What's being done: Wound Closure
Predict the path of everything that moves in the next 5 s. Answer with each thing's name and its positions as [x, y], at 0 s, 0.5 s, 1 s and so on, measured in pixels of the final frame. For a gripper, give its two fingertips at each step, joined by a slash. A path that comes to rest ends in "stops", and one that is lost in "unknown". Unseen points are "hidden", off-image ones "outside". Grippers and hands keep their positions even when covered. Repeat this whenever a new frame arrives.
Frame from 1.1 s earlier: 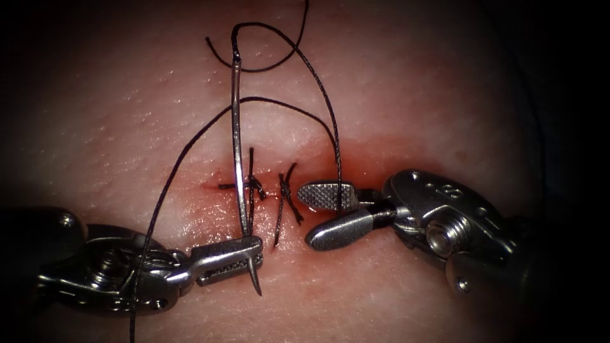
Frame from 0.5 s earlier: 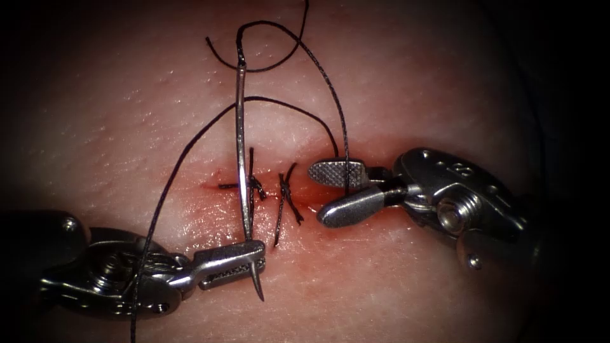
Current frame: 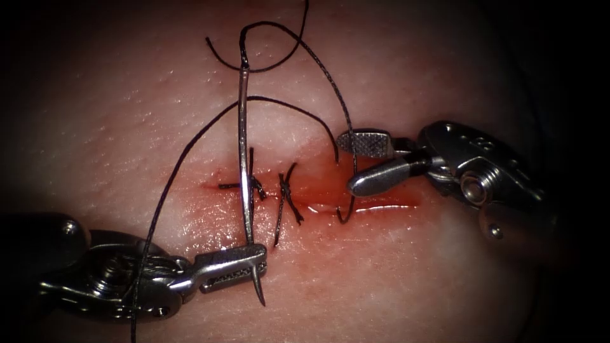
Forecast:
curved suture needle: [245, 186] [258, 185] [268, 190] [279, 197] [285, 203] [288, 207] [290, 209] [291, 211] [308, 200] [338, 193] [383, 198]
black suture thread: [251, 140] [257, 139] [262, 139] [266, 140] [268, 141] [269, 142] [270, 142] [271, 142] [277, 139] [285, 140] [295, 146]
left gripper: [266, 251]/[266, 269] [277, 249]/[278, 267] [287, 249]/[287, 266] [298, 253]/[296, 269] [304, 260]/[302, 275] [308, 266]/[306, 281] [310, 268]/[308, 283] [311, 268]/[309, 284] [304, 250]/[303, 292] [302, 231]/[302, 294] [309, 219]/[312, 284]
right gripper: [336, 141]/[348, 187] [406, 136]/[424, 189] [393, 152]/[411, 203] [344, 147]/[354, 190] [302, 138]/[307, 177] [274, 130]/[276, 169] [262, 138]/[263, 168] [253, 150]/[254, 169] [269, 142]/[270, 157] [301, 135]/[303, 151] [348, 140]/[352, 158]

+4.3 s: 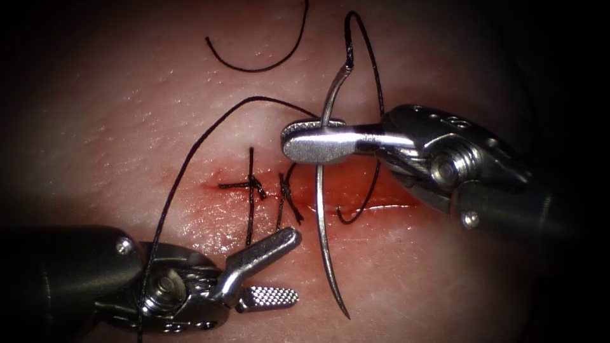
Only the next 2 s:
curved suture needle: [320, 191] [365, 196] [409, 202] [429, 204] [433, 215]
black suture thread: [280, 137] [291, 143] [302, 149] [308, 152] [311, 156]
left gripper: [298, 235]/[298, 298] [306, 223]/[308, 288] [314, 212]/[318, 278] [319, 210]/[326, 272] [318, 204]/[328, 266]
right gripper: [282, 133]/[283, 149] [329, 138]/[332, 155] [377, 143]/[382, 161] [399, 144]/[404, 163] [403, 151]/[407, 172]

